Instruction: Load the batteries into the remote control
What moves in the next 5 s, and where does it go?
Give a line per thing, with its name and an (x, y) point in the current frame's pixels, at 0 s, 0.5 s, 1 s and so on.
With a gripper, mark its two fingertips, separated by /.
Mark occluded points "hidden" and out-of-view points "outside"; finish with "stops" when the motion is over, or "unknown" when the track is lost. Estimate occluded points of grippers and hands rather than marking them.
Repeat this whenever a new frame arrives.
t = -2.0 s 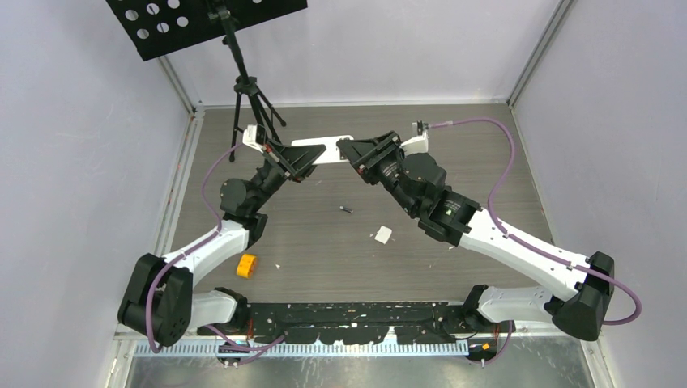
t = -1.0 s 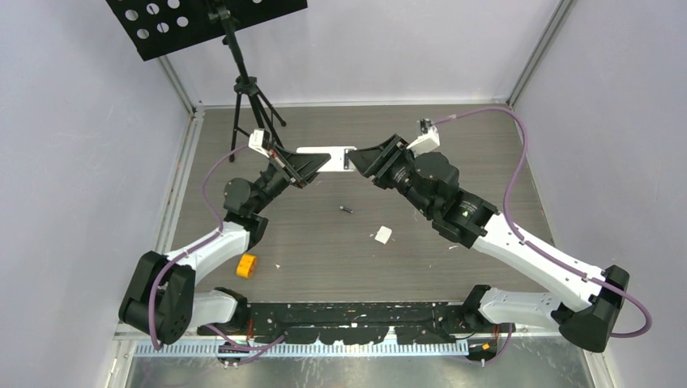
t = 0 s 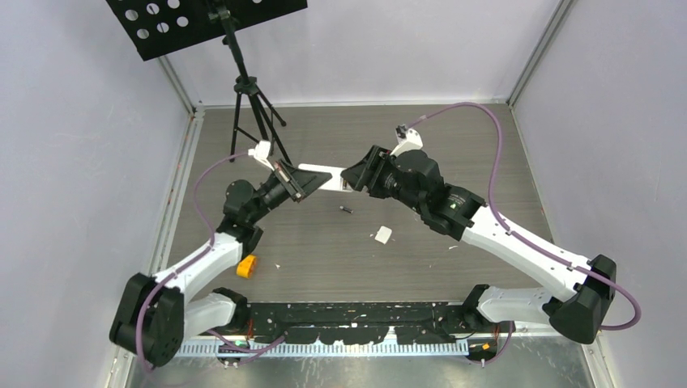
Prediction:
white remote control: (328, 178) (296, 205) (284, 211) (283, 211) (283, 211) (281, 212) (282, 211) (288, 210) (309, 209) (333, 217) (333, 214)
small dark battery: (346, 209) (346, 209) (346, 209) (346, 209) (346, 209) (346, 208) (349, 207) (357, 204) (388, 214) (404, 242) (405, 248)
small dark battery: (345, 182) (311, 206) (299, 212) (298, 212) (298, 213) (296, 213) (297, 213) (303, 211) (324, 214) (346, 225) (345, 222)
robot's left gripper: (329, 174)/(329, 173) (292, 202)/(295, 201) (285, 208)/(288, 207) (284, 209)/(288, 207) (283, 209)/(287, 207) (282, 209)/(285, 207) (280, 208)/(284, 206) (282, 206)/(286, 205) (308, 205)/(312, 205) (333, 215)/(335, 215) (332, 213)/(335, 212)
robot's right gripper: (343, 174)/(359, 177) (346, 196)/(362, 197) (336, 197)/(347, 202) (334, 198)/(344, 206) (340, 204)/(347, 210) (344, 207)/(349, 212) (349, 198)/(356, 205) (356, 199)/(357, 200) (394, 215)/(395, 216) (407, 242)/(410, 243) (406, 247)/(413, 249)

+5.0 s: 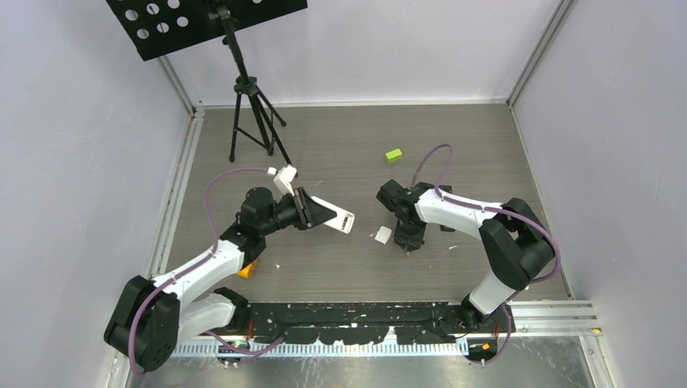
small dark battery: (405, 248) (404, 248) (388, 241) (364, 230) (353, 224) (352, 222) (351, 221) hidden hidden hidden hidden
robot's left gripper: (332, 213)/(335, 212) (331, 213)/(333, 213) (336, 217)/(339, 216) (339, 214)/(341, 213) (338, 211)/(340, 210) (338, 210)/(340, 209) (337, 210)/(339, 208) (340, 213)/(342, 210) (337, 224)/(339, 222) stops
robot's right gripper: (405, 247)/(412, 249) (408, 249)/(409, 250) (375, 220)/(376, 221) (355, 223)/(356, 224) (353, 226)/(354, 226) (351, 226)/(356, 229) (347, 223)/(365, 232) (353, 217)/(378, 219) (342, 238)/(361, 233) (344, 245)/(354, 240) (346, 245)/(352, 241)

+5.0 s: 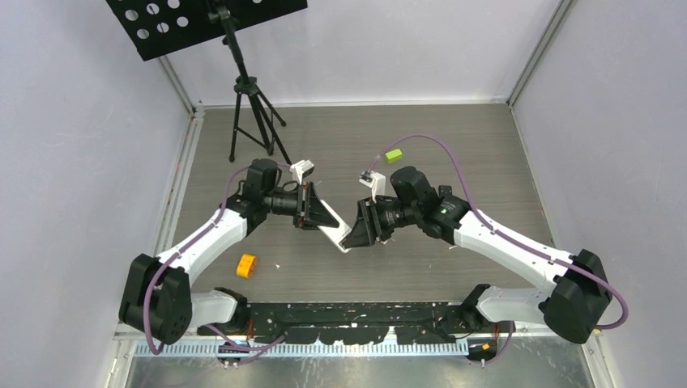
robot's left gripper: (337, 227)/(339, 224) (337, 225)/(338, 224) (328, 221)/(331, 220) (322, 226)/(325, 224) stops
robot's right gripper: (345, 245)/(353, 241) (343, 247)/(355, 241) (361, 222)/(387, 215) (374, 235)/(398, 217) (380, 246)/(395, 229) (381, 241)/(390, 229) (377, 234)/(387, 222) (349, 248)/(358, 232) (346, 247)/(355, 231) (341, 245)/(350, 229) (340, 245)/(348, 230)

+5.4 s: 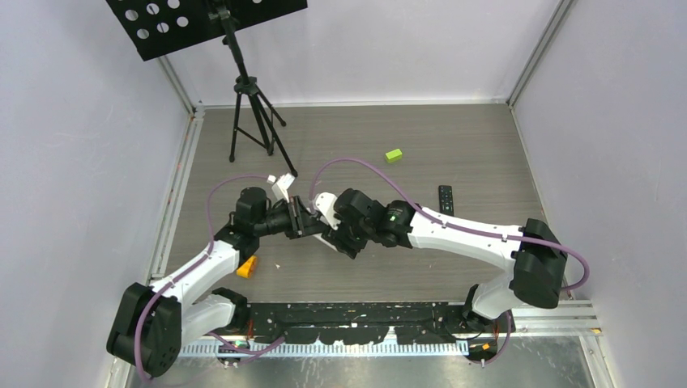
white remote control: (325, 229) (327, 228) (329, 228) (331, 226) (330, 214) (329, 203) (330, 201) (327, 192) (326, 187) (338, 201) (336, 200)
white battery cover: hidden hidden hidden (345, 238) (346, 224) (346, 213) (348, 210) (346, 199) (346, 194) (356, 212) (355, 210)
robot's left gripper: (326, 228)/(329, 227) (326, 228)/(328, 227) (331, 226)/(332, 225) (332, 225)/(334, 223) (332, 212)/(333, 211) (331, 201)/(331, 199) (331, 199)/(331, 196) (330, 191)/(330, 189) (330, 182)/(330, 179) (341, 198)/(341, 197) (340, 200)/(340, 198)
robot's right gripper: (340, 249)/(347, 233) (337, 247)/(346, 232) (329, 244)/(341, 225) (332, 242)/(351, 215) (353, 211)/(378, 210) (340, 203)/(348, 206) (343, 202)/(347, 203) (337, 192)/(339, 194) (330, 177)/(332, 179) (349, 206)/(357, 203) (354, 212)/(356, 212)

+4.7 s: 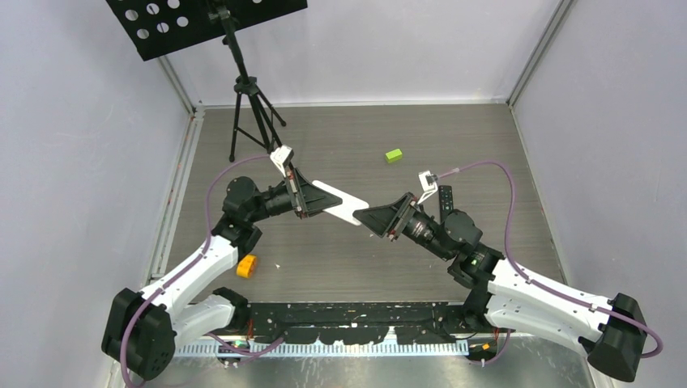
white remote control: (339, 203) (334, 197) (327, 189) (338, 213) (338, 218) (337, 218) (334, 212) (338, 217) (339, 224) stops
white battery cover: (357, 214) (353, 207) (345, 201) (350, 231) (350, 236) (349, 236) (346, 230) (350, 236) (350, 243) stops
robot's left gripper: (341, 200)/(341, 198) (338, 195)/(338, 194) (333, 185)/(334, 184) (345, 210)/(345, 210) (345, 216)/(345, 217) (344, 219)/(344, 220) (342, 211)/(342, 211) (345, 219)/(345, 219) stops
robot's right gripper: (354, 212)/(359, 211) (347, 207)/(350, 207) (338, 200)/(341, 201) (338, 217)/(345, 212) (341, 242)/(346, 233) (341, 247)/(343, 243) (337, 231)/(338, 231) (338, 225)/(344, 219) (348, 241)/(352, 230) (345, 242)/(348, 236) (344, 244)/(346, 238)

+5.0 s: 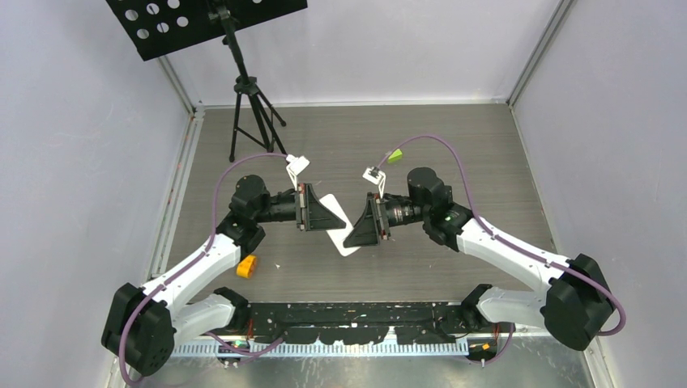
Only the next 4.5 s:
white remote control: (339, 225) (338, 222) (335, 218) (335, 215) (361, 203) (401, 206) (410, 214) stops
white battery cover: (349, 244) (348, 241) (345, 237) (344, 234) (366, 222) hidden hidden hidden hidden hidden
robot's left gripper: (345, 223)/(346, 223) (345, 221)/(345, 222) (342, 217)/(342, 217) (342, 214)/(343, 214) (332, 198)/(347, 198) (301, 203)/(326, 199) (299, 206)/(324, 203) (294, 210)/(321, 207) (271, 205)/(302, 203) (226, 204)/(262, 205)
robot's right gripper: (344, 244)/(346, 238) (343, 241)/(344, 239) (337, 234)/(338, 233) (338, 230)/(340, 230) (359, 215)/(363, 215) (409, 214)/(416, 213) (419, 225)/(425, 224) (404, 234)/(422, 228) (414, 196)/(446, 198) (537, 179)/(573, 199)

